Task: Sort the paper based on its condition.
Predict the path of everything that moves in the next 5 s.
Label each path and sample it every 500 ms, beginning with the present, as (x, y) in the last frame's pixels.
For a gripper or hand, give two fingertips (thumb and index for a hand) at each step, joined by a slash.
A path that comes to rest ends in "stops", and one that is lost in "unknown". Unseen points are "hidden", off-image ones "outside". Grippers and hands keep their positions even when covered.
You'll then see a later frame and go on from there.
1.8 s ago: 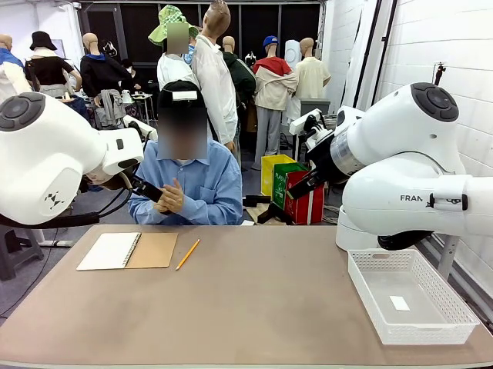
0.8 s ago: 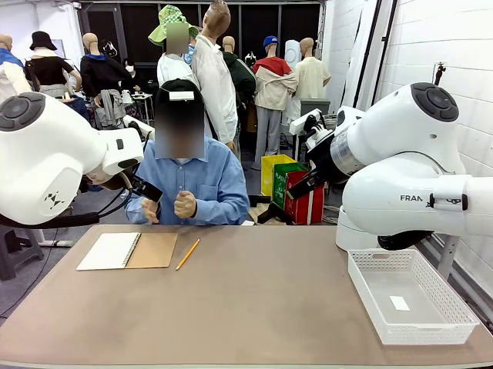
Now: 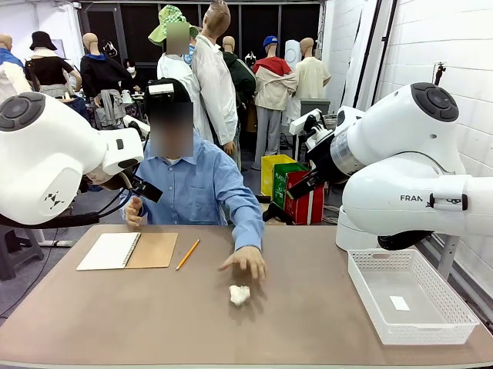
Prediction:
orange pencil: (188, 254) (188, 254) (188, 254) (170, 231) (133, 215) (99, 227) (98, 242) (104, 244) stops
hand on the left: (137, 198)/(139, 212) (133, 196)/(139, 206) (143, 199)/(149, 206) (156, 209)/(153, 219) (137, 215)/(135, 223) (110, 232)/(116, 236) (106, 247)/(114, 252) (112, 251)/(119, 255) stops
hand on the right: (220, 269)/(243, 269) (203, 220)/(216, 227) (194, 233)/(207, 237) (178, 217)/(181, 223) (158, 216)/(157, 223) (139, 231)/(136, 241) (132, 238)/(126, 249) (136, 237)/(122, 256) stops
robot's right gripper: (317, 177)/(292, 194) (317, 177)/(292, 194) (316, 178)/(291, 195) (293, 202)/(272, 224) (276, 236)/(257, 261) (274, 244)/(255, 268) (272, 248)/(254, 273) (262, 277)/(244, 304) (259, 296)/(242, 324) (256, 291)/(239, 317) (250, 283)/(237, 310)

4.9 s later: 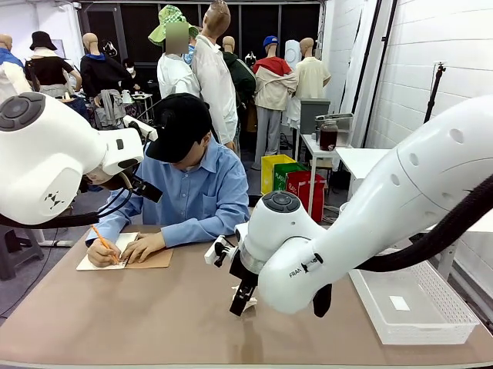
crumpled white paper ball: (244, 299) (244, 299) (244, 299) (244, 299) (244, 299) (245, 297) (252, 286) (284, 245) (301, 225) (307, 220) hidden
orange pencil: (105, 244) (104, 244) (104, 244) (103, 244) (103, 244) (103, 244) (101, 244) (88, 242) (88, 242) (96, 244) (97, 244)
hand on the left: (112, 252)/(119, 258) (111, 252)/(118, 258) (110, 252)/(117, 258) (109, 252)/(116, 258) (109, 252)/(116, 258) (110, 251)/(116, 258) (107, 251)/(114, 257) (93, 250)/(100, 252) (94, 251)/(100, 252) (102, 254)/(107, 255) (103, 254)/(108, 256)
robot's right gripper: (251, 284)/(237, 311) (249, 285)/(236, 312) (252, 288)/(239, 314) (249, 293)/(234, 317) (248, 295)/(238, 312) (249, 295)/(243, 305) (248, 297)/(247, 297) (275, 252)/(274, 253) (307, 224)/(307, 224) (307, 224)/(306, 224) (317, 215)/(316, 215)

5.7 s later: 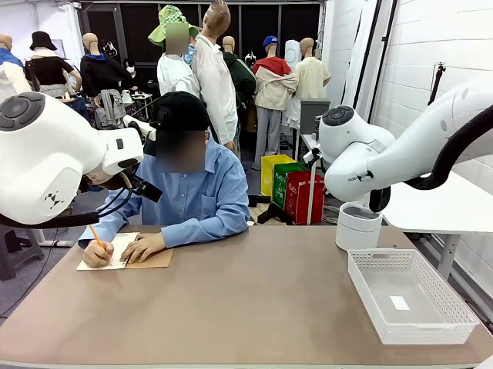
orange pencil: (99, 244) (97, 244) (95, 244) (94, 244) (94, 244) (94, 244) (94, 244) (94, 244) (94, 244) (94, 244) (89, 244)
hand on the left: (106, 254)/(110, 257) (103, 254)/(108, 254) (102, 254)/(106, 254) (102, 254)/(106, 254) (102, 254)/(106, 254) (102, 254)/(106, 254) (101, 254)/(105, 254) (100, 254)/(104, 254) (99, 254)/(103, 254) (98, 254)/(102, 254) (93, 254)/(97, 254)
robot's right gripper: (344, 197)/(343, 197) (353, 200)/(353, 200) (356, 202)/(356, 203) (360, 206)/(359, 207) (361, 209)/(360, 209) (365, 206)/(360, 210) (369, 198)/(355, 211) (370, 190)/(351, 206) stops

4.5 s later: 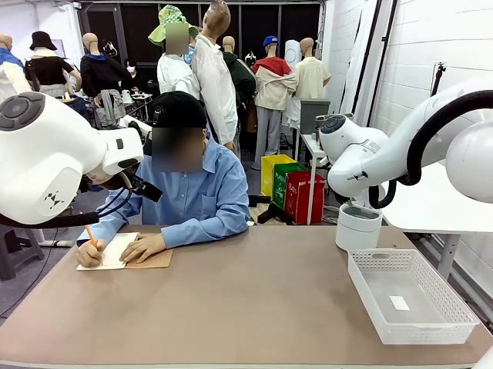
orange pencil: (94, 244) (89, 244) (90, 244) (90, 244) (90, 244) (89, 244) (87, 244) (86, 244) stops
hand on the left: (98, 254)/(102, 254) (93, 254)/(97, 254) (95, 254)/(99, 254) (95, 254)/(99, 254) (95, 254)/(99, 254) (94, 254)/(98, 254) (91, 254)/(95, 254) (90, 254)/(93, 254) stops
robot's right gripper: (370, 188)/(351, 204) (370, 188)/(351, 204) (366, 183)/(345, 197) (354, 175)/(330, 186) (337, 172)/(316, 181) (324, 177)/(305, 189) (320, 185)/(301, 197) stops

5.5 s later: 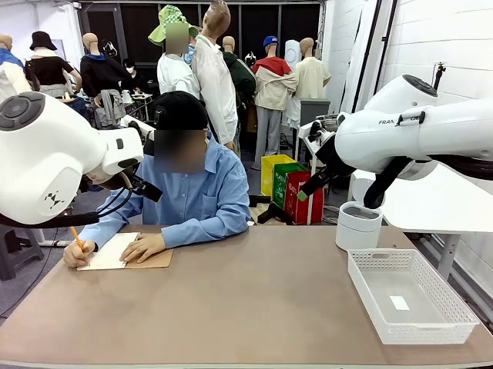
orange pencil: (80, 244) (78, 244) (78, 244) (76, 244) (75, 244) (75, 244) (74, 244) (74, 244) (83, 242) (98, 238) (113, 234)
hand on the left: (84, 255)/(89, 254) (82, 256)/(87, 254) (82, 256)/(86, 254) (81, 257)/(85, 255) (80, 257)/(85, 255) (79, 257)/(84, 255) (78, 257)/(83, 255) (78, 257)/(82, 255) (84, 252)/(88, 252) (93, 245)/(97, 247) (102, 238)/(106, 241)
hand on the right: (137, 237)/(119, 260) (137, 237)/(119, 260) (137, 237)/(119, 260) (137, 237)/(119, 260) (137, 237)/(119, 260) (137, 237)/(119, 260) (137, 237)/(119, 260) (137, 237)/(119, 260) (137, 234)/(122, 256) (137, 230)/(126, 250) (137, 226)/(131, 244)

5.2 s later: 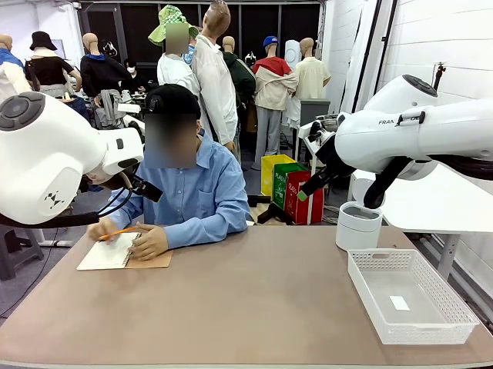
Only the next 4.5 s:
orange pencil: (119, 232) (167, 231) (194, 254) stops
white notebook page: (109, 251) (109, 251) (109, 251) (110, 249) (110, 250) (111, 247) (112, 243) (114, 240) (115, 244) (120, 238)
hand on the left: (106, 235)/(110, 239) (133, 231)/(119, 238) (118, 260)/(113, 267) (120, 257)/(116, 261) (94, 245)/(89, 257) (96, 244)/(91, 257) (104, 245)/(99, 257) (112, 246)/(108, 258) (125, 256)/(121, 261) (139, 242)/(133, 250)
hand on the right: (137, 224)/(132, 242) (165, 228)/(168, 234) (193, 248)/(199, 251) (193, 248)/(199, 251) (157, 223)/(162, 229) (145, 221)/(150, 228) (139, 225)/(144, 231) (133, 228)/(138, 234) (142, 244)/(132, 261) (143, 246)/(132, 261)

